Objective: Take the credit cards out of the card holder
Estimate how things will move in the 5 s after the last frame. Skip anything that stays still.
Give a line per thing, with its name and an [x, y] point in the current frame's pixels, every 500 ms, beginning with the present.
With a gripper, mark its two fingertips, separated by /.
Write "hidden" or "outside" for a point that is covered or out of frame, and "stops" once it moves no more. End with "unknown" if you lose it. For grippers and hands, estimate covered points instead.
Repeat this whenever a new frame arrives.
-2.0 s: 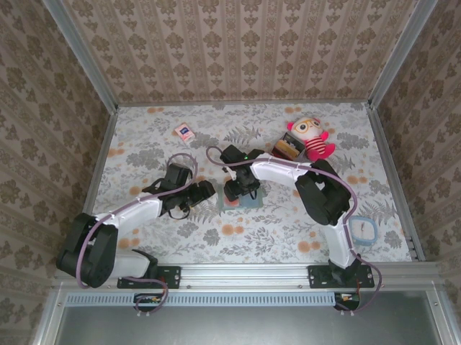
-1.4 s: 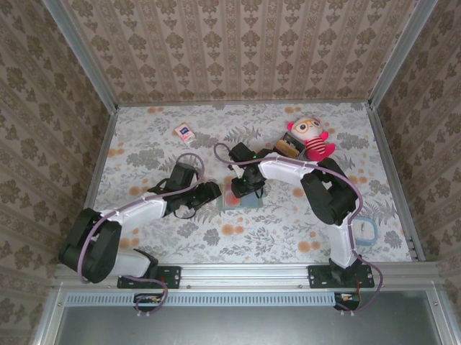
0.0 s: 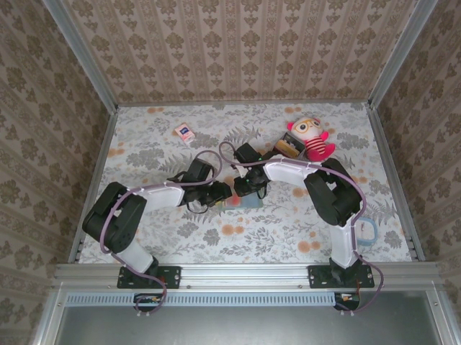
red credit card: [233, 196] [233, 195] [235, 195] [247, 198] stops
robot's left gripper: [223, 199]/[230, 195] [227, 195]/[232, 192] [230, 193]/[234, 191] [244, 194]/[254, 191] [235, 189]/[243, 185] [233, 191]/[238, 189] [238, 195]/[243, 193] stops
robot's right gripper: [240, 193]/[245, 191] [240, 193]/[245, 191] [245, 189]/[254, 187] [267, 181]/[279, 183] [255, 184]/[262, 184] [252, 189]/[257, 188] [256, 191]/[261, 191] stops

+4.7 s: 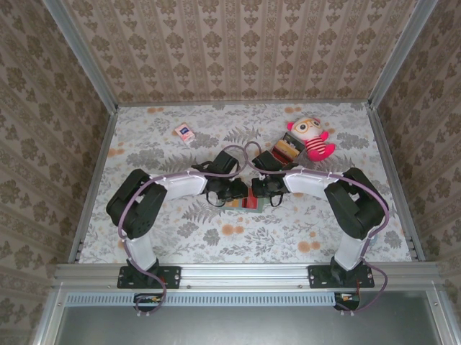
red credit card: [249, 198] [249, 198] [249, 198] [249, 198] [249, 198] [250, 198] [250, 198] [250, 198] [245, 199] [236, 195] [228, 176]
robot's left gripper: [241, 197]/[245, 196] [240, 198]/[245, 196] [242, 197]/[243, 197] [237, 197]/[237, 197] [239, 202]/[242, 201] [240, 204]/[243, 202] [241, 204]/[244, 202] [243, 202]/[245, 201] [240, 201]/[240, 201] [229, 200]/[229, 200] [223, 179]/[223, 179]
robot's right gripper: [256, 192]/[260, 192] [256, 192]/[260, 192] [256, 192]/[260, 192] [257, 192]/[260, 191] [256, 192]/[260, 191] [256, 192]/[260, 191] [256, 192]/[260, 191] [256, 192]/[260, 191] [256, 192]/[260, 191] [251, 189]/[259, 189] [236, 161]/[247, 167]

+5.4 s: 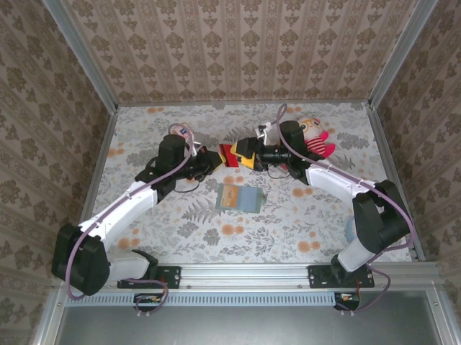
red credit card: [229, 155] [226, 147] [225, 144] [229, 140] [247, 136] [276, 142] [280, 152] [281, 155] stops
robot's left gripper: [224, 160]/[224, 160] [221, 153]/[221, 153] [218, 151]/[218, 151] [218, 149]/[218, 148] [191, 162]/[203, 149] [180, 172]/[197, 158] [180, 176]/[198, 162] [181, 176]/[198, 163] [182, 178]/[200, 164] [191, 186]/[209, 175] [197, 192]/[215, 183]
robot's right gripper: [231, 151]/[238, 160] [232, 146]/[237, 155] [230, 145]/[234, 152] [230, 147]/[230, 148] [251, 142]/[251, 142] [283, 145]/[283, 145] [286, 152]/[286, 152] [288, 154]/[288, 153] [286, 145]/[293, 140] [267, 164]/[275, 165] [235, 191]/[241, 193]

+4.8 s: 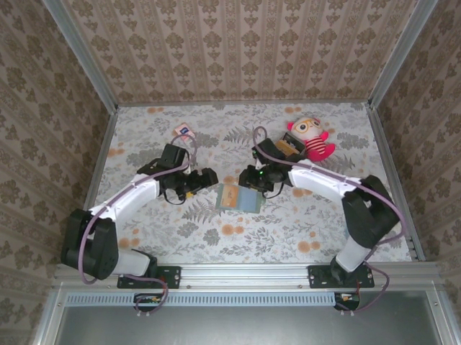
robot's left gripper: [196, 192]/[215, 182] [196, 193]/[214, 184] [199, 194]/[214, 186] [210, 193]/[216, 190] [217, 192]/[218, 192] [218, 194]/[219, 194] [218, 195]/[219, 195] [218, 196]/[218, 196] [218, 196]/[218, 196] [217, 194]/[217, 194] [221, 193]/[221, 193]
robot's right gripper: [242, 184]/[249, 187] [230, 187]/[236, 189] [230, 191]/[237, 193] [233, 190]/[239, 191] [234, 191]/[238, 192] [234, 193]/[237, 194] [236, 195]/[237, 196] [233, 196]/[236, 197] [234, 196]/[235, 197] [236, 196]/[236, 196] [238, 197]/[238, 197]

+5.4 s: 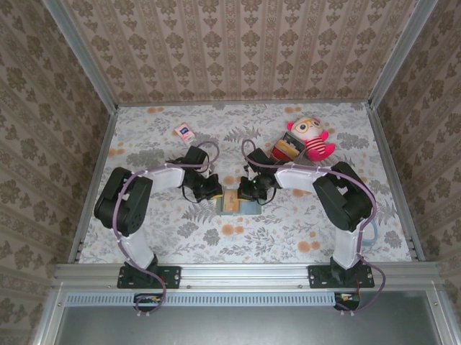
orange credit card: [231, 201] [233, 201] [233, 201] [233, 201] [236, 201] [243, 196] [240, 186] [236, 176] [236, 172] [236, 165] [249, 155]
robot's left gripper: [221, 195]/[221, 195] [222, 195]/[222, 195] [223, 196]/[223, 196] [223, 196]/[223, 196] [223, 196]/[223, 196] [222, 193]/[222, 192] [223, 191]/[236, 182] [231, 171]/[236, 163] [233, 167]/[233, 167] [232, 161]/[232, 161] [214, 172]/[226, 160]
robot's right gripper: [239, 198]/[239, 198] [241, 198]/[241, 198] [240, 198]/[241, 198] [237, 199]/[240, 200] [243, 198]/[243, 198] [249, 192]/[249, 192] [248, 184]/[248, 184] [243, 173]/[243, 173] [243, 170]/[243, 171] [237, 165]/[238, 168] [249, 153]/[249, 153]

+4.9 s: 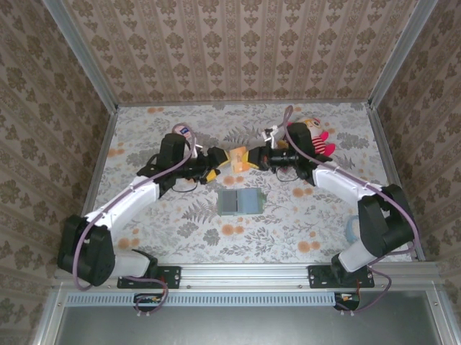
orange credit card: [240, 159] [282, 141] [294, 135] [290, 145] [287, 148] [287, 149] [287, 149] hidden [287, 149] stops
robot's left gripper: [220, 171]/[229, 160] [193, 180]/[214, 170] [188, 172]/[209, 163] [189, 173]/[210, 163] [189, 174]/[210, 165] [190, 178]/[210, 167] [197, 183]/[218, 173] [197, 186]/[217, 176] [184, 189]/[203, 177] [187, 189]/[204, 177] [198, 189]/[208, 182]
robot's right gripper: [242, 160]/[242, 160] [287, 139]/[287, 139] [294, 131]/[294, 131] [290, 143]/[290, 143] [288, 146]/[289, 145] [287, 144]/[292, 141] [279, 138]/[288, 138] [240, 184]/[255, 182] [231, 201]/[247, 196] [234, 205]/[249, 199] [239, 203]/[250, 199]

